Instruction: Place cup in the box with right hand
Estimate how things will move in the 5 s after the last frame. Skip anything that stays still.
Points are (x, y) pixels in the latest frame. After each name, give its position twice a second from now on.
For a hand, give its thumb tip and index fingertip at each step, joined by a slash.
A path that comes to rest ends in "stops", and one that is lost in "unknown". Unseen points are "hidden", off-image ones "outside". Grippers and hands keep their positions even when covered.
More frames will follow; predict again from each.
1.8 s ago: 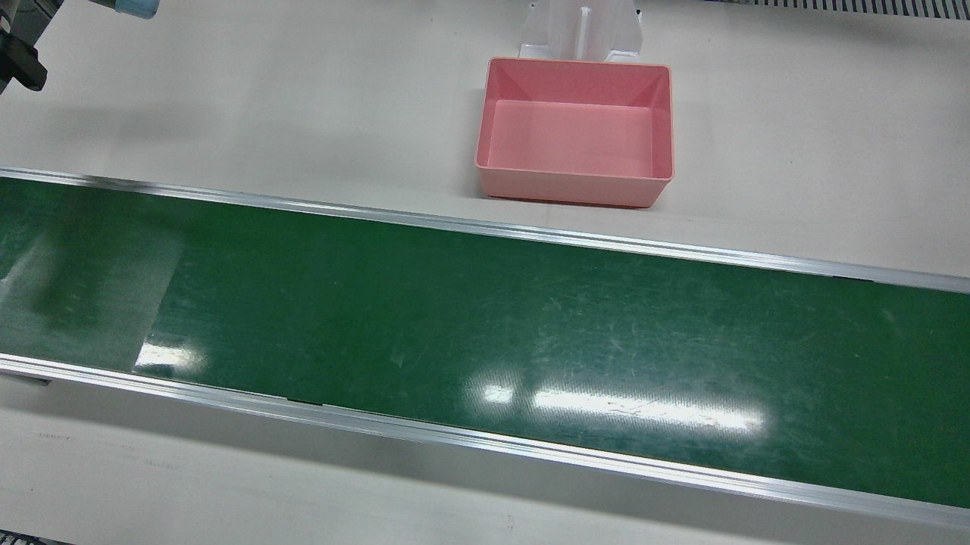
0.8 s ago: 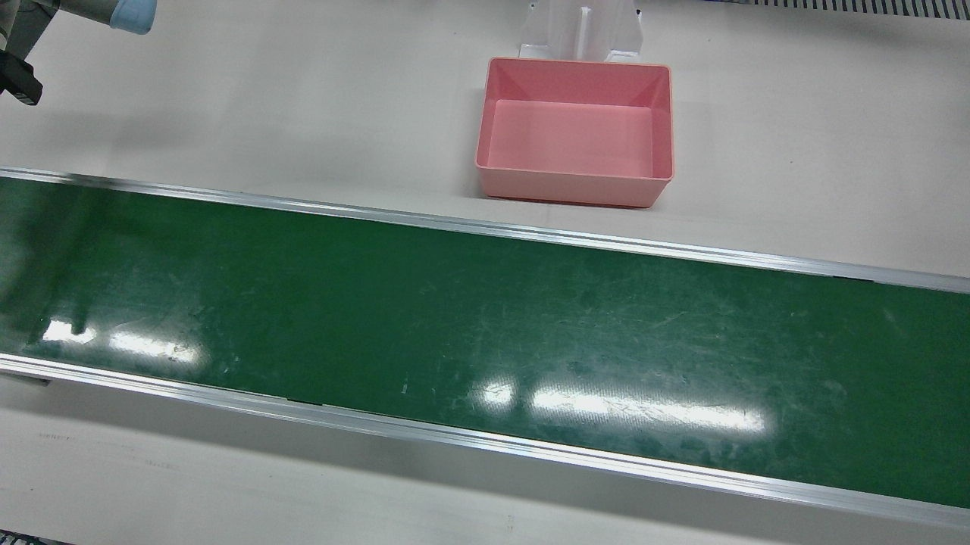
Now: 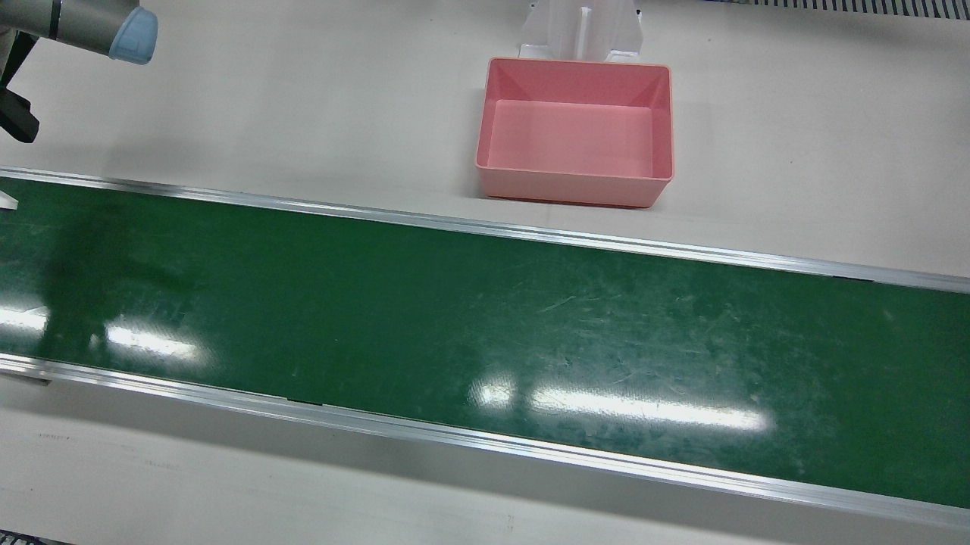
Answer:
blue plastic cup: hidden hidden hidden (809, 357) (731, 346) (650, 333) (569, 322) (488, 312) (414, 302) (343, 293) (272, 284)
white five-fingered robot hand: (17, 204)/(0, 306) (12, 201)/(0, 303) (7, 197)/(0, 300) (2, 194)/(0, 297) (6, 194)/(0, 297) (10, 194)/(0, 298) (11, 188)/(0, 293) (8, 178)/(0, 284) (21, 180)/(0, 286) (39, 187)/(0, 293) (58, 193)/(0, 299)

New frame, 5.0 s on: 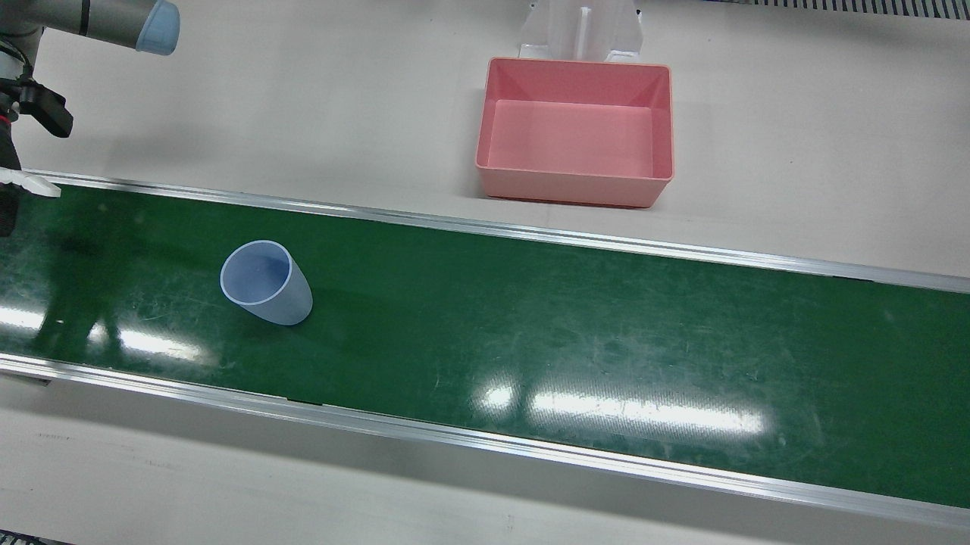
blue plastic cup: (267, 283) (198, 274) (132, 265) (85, 254) (48, 242) (105, 201) (238, 137) (371, 73) (459, 47) (502, 58) (541, 90)
white five-fingered robot hand: (59, 194)/(0, 300) (67, 194)/(0, 301) (79, 200)/(9, 308) (81, 209)/(31, 295) (77, 217)/(60, 271) (138, 183)/(146, 230) (252, 114)/(280, 173) (365, 45)/(414, 117) (450, 12)/(500, 92) (507, 16)/(539, 98) (541, 20)/(562, 101)

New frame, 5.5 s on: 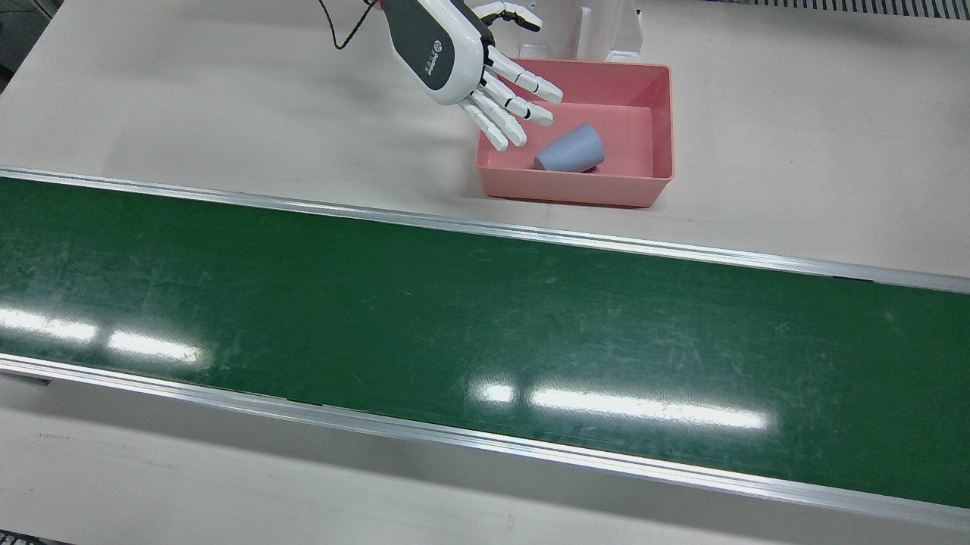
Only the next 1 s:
white five-fingered robot hand: (540, 26)/(561, 98) (357, 57)/(324, 157) (174, 89)/(86, 215)

